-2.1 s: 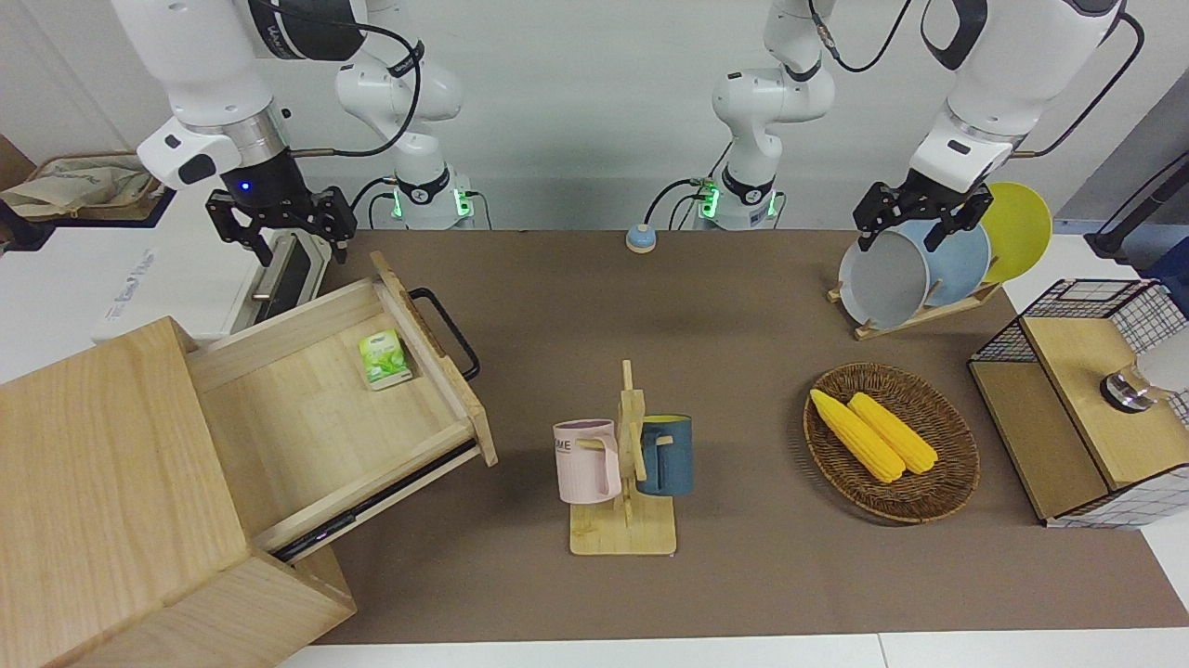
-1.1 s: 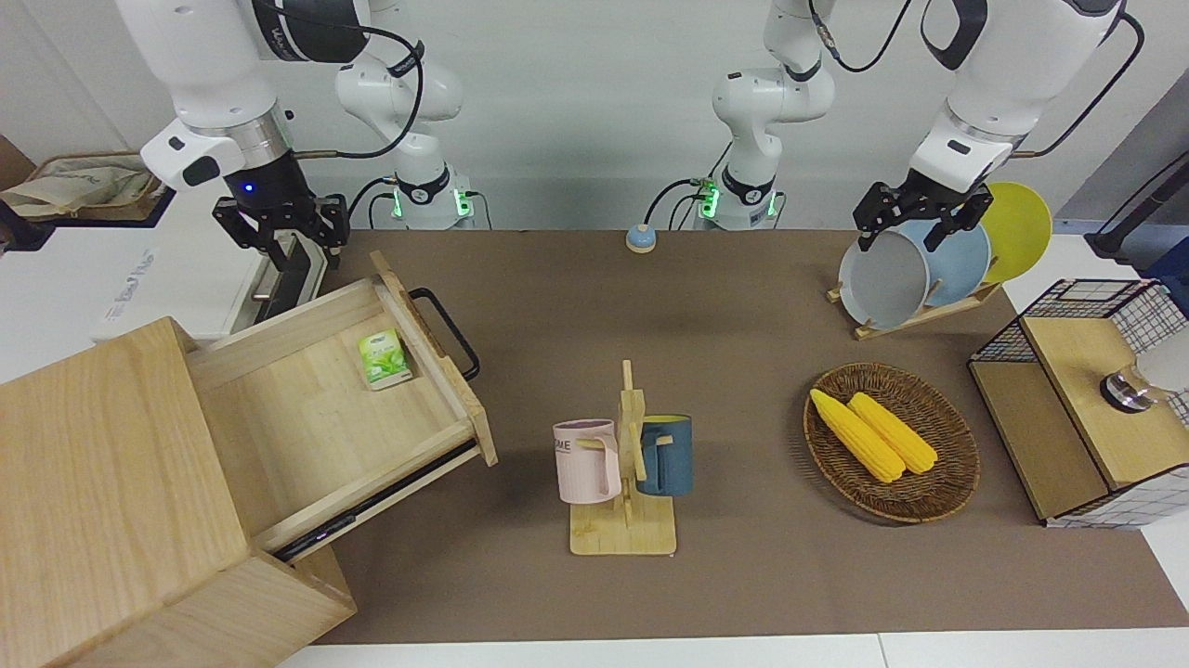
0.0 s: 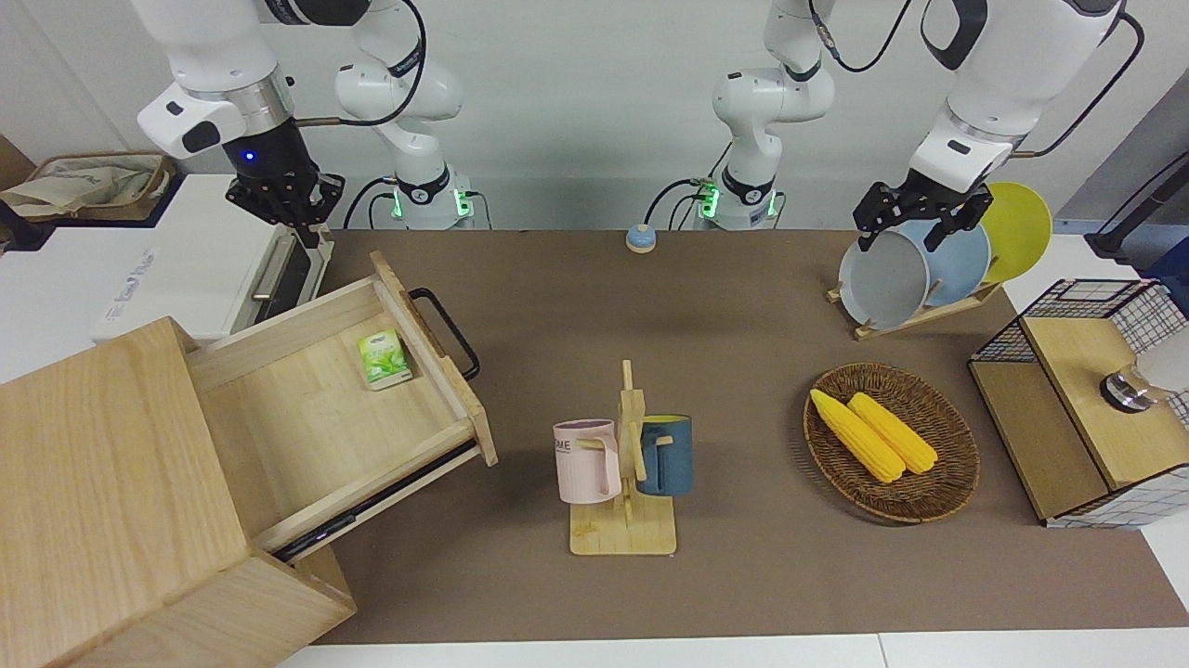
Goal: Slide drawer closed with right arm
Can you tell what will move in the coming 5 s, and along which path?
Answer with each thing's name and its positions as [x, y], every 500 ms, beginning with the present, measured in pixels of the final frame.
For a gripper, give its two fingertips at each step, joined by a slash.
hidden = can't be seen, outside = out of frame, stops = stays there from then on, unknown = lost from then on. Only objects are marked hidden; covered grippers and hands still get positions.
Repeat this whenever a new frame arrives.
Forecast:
wooden drawer with black handle: [336, 406] [336, 406] [336, 406] [336, 406] [336, 406] [336, 406] [336, 406] [336, 406] [333, 408] [314, 418] [275, 437]
small green packet: [385, 358] [385, 358] [385, 358] [385, 358] [385, 358] [385, 358] [385, 358] [385, 358] [381, 360] [362, 369] [323, 387]
robot's right gripper: [312, 241]/[313, 241] [348, 223]/[348, 223] [418, 211]/[418, 211] [474, 215]/[475, 215] [516, 247]/[517, 247] [527, 271]/[528, 271] [523, 309]/[523, 309] [496, 330]/[496, 330] [476, 353]/[476, 353] [460, 372]/[460, 372] [421, 385]/[421, 386]

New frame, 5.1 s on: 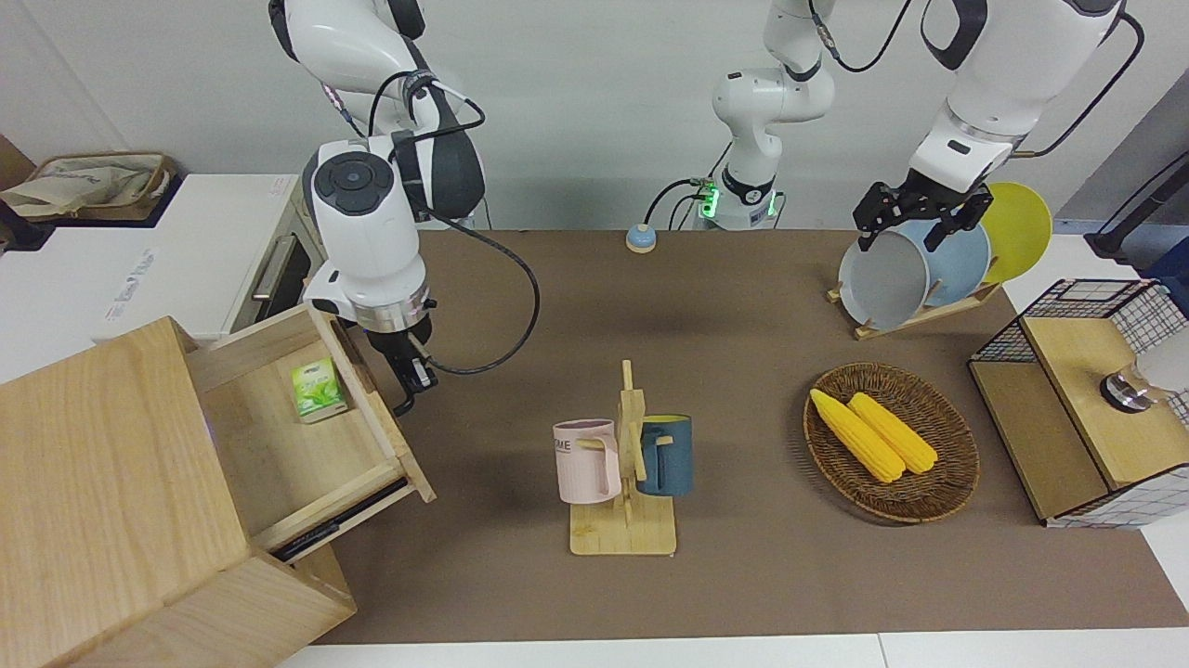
wooden drawer with black handle: [269, 440] [233, 459] [204, 474] [178, 488] [158, 499] [147, 505] stops
small green packet: [318, 390] [283, 407] [254, 421] [227, 434] [214, 440] hidden hidden hidden hidden hidden hidden
robot's right gripper: [416, 386]/[416, 387] [383, 397]/[384, 397] [353, 403]/[353, 403] [326, 408]/[326, 408] [304, 412]/[305, 413] [292, 413]/[292, 413] [310, 413]/[310, 413] [396, 397]/[397, 398] [430, 348]/[431, 348] [411, 299]/[411, 300] [366, 272]/[367, 272]

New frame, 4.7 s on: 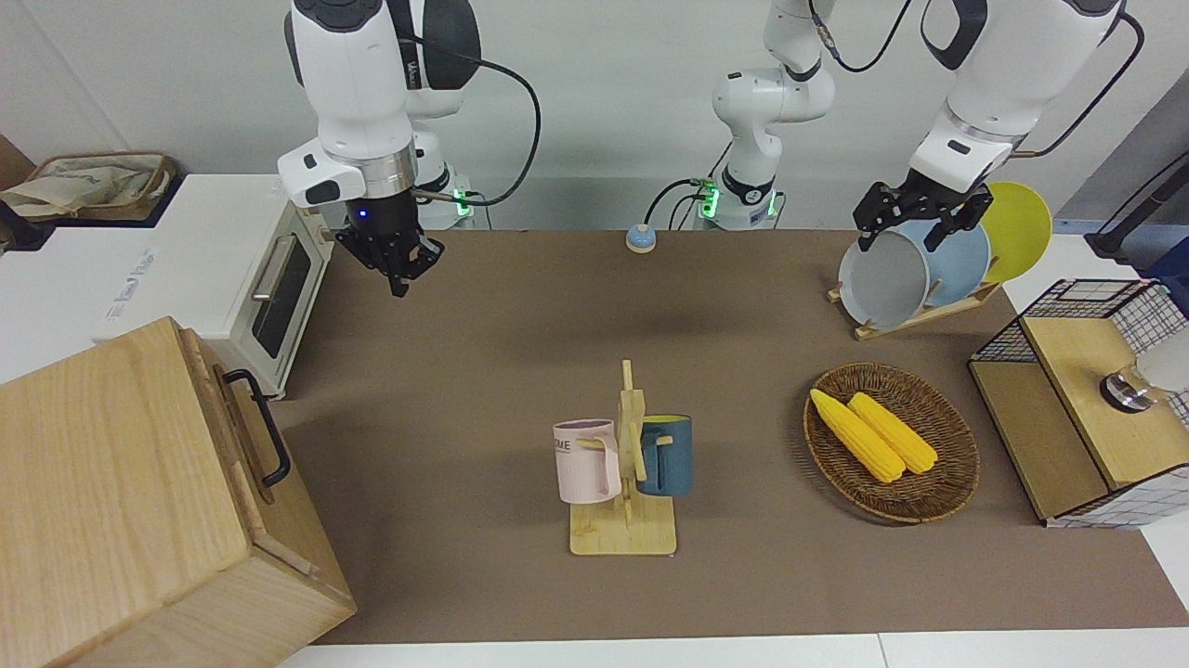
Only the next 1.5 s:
robot's right gripper: [398, 289]/[398, 289] [362, 268]/[363, 268] [337, 267]/[360, 266] [312, 259]/[379, 257]

